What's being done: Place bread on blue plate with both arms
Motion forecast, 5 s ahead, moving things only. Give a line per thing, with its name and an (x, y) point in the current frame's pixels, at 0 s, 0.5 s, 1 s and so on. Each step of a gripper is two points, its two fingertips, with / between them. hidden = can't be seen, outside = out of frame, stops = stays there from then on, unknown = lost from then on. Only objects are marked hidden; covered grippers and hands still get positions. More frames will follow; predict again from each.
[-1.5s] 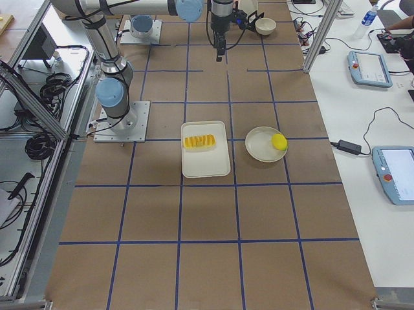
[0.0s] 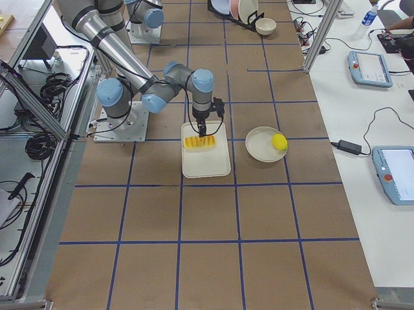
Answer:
yellow ridged bread: (199, 141) (199, 141) (199, 141) (200, 140) (200, 140) (196, 123) (194, 98) (193, 70) (201, 55) (210, 40) (219, 43)
blue plate: (221, 4) (221, 4) (221, 4) (220, 3) (218, 0) (212, 0) (212, 9) (215, 21) (219, 35) (223, 48) (223, 53)
left gripper: (202, 137)/(202, 132) (202, 144)/(202, 138) (202, 147)/(202, 140) (203, 146)/(202, 139) (203, 143)/(202, 138) (198, 126)/(197, 121) (195, 101)/(194, 95) (193, 73)/(193, 68) (202, 58)/(202, 53) (211, 43)/(211, 38) (220, 46)/(220, 41)
right gripper: outside outside outside outside outside outside outside (218, 11)/(218, 8) (221, 24)/(221, 21) (225, 36)/(225, 34) (225, 42)/(225, 40)

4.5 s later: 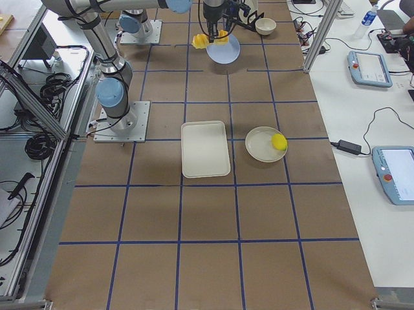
yellow ridged bread: (210, 39) (219, 43) (229, 47) (229, 49) (230, 51) (227, 54) (224, 58) (224, 60) stops
blue plate: (223, 48) (223, 53) (223, 59) stops
left gripper: (212, 43)/(212, 37) (221, 46)/(220, 41) (230, 50)/(229, 45) (231, 52)/(229, 47) (231, 54)/(230, 49) (228, 57)/(227, 52) (226, 60)/(224, 56) (225, 63)/(224, 58) (226, 64)/(225, 58) (233, 55)/(232, 51) (240, 48)/(239, 44)
right gripper: (225, 37)/(225, 34) (225, 42)/(225, 40) (224, 48)/(224, 46) (224, 49)/(224, 49) (223, 51)/(223, 52) (223, 51)/(223, 53) (222, 47)/(222, 50) (221, 41)/(221, 43) (221, 36)/(221, 38) outside outside

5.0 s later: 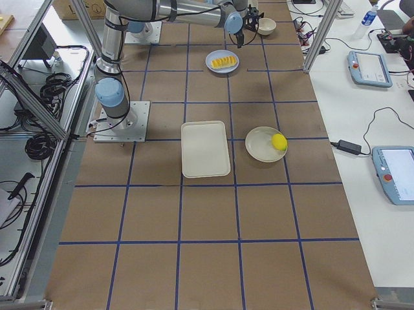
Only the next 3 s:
left gripper: (239, 48)/(239, 44) (246, 49)/(246, 45) (248, 45)/(248, 41) (245, 37)/(245, 33) (234, 39)/(234, 35) (220, 44)/(220, 40) (212, 46)/(212, 43)

